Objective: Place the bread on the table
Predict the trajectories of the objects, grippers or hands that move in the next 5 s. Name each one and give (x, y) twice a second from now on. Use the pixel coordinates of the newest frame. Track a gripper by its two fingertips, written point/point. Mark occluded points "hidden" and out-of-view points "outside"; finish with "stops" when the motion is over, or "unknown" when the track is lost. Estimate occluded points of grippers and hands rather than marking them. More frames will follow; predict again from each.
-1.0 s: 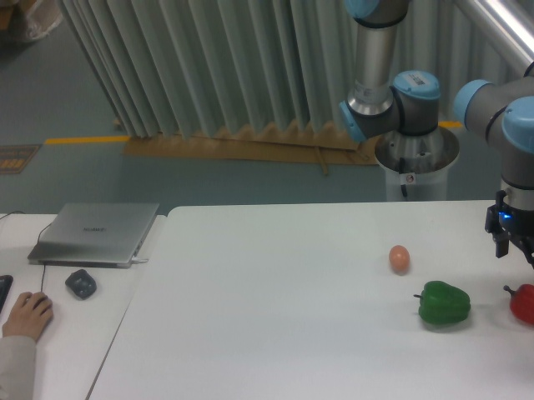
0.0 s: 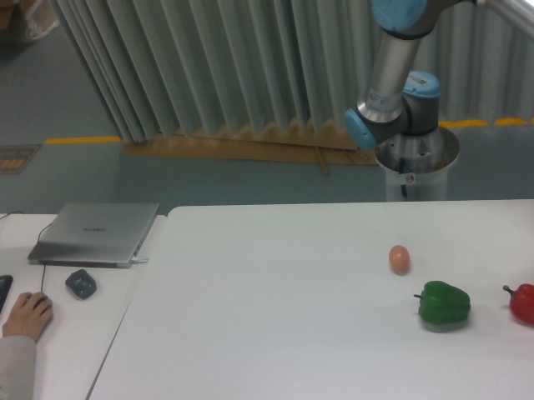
gripper: outside outside outside outside outside outside outside outside outside outside outside/(530, 258)

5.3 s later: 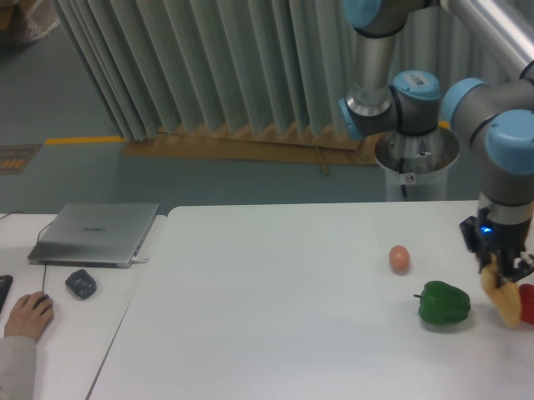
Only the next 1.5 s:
slice of bread: (501, 294) (494, 316) (513, 332) (520, 333)
gripper: (502, 280)/(484, 268) (497, 304)/(480, 291) (520, 319)/(502, 306) outside/(496, 296)

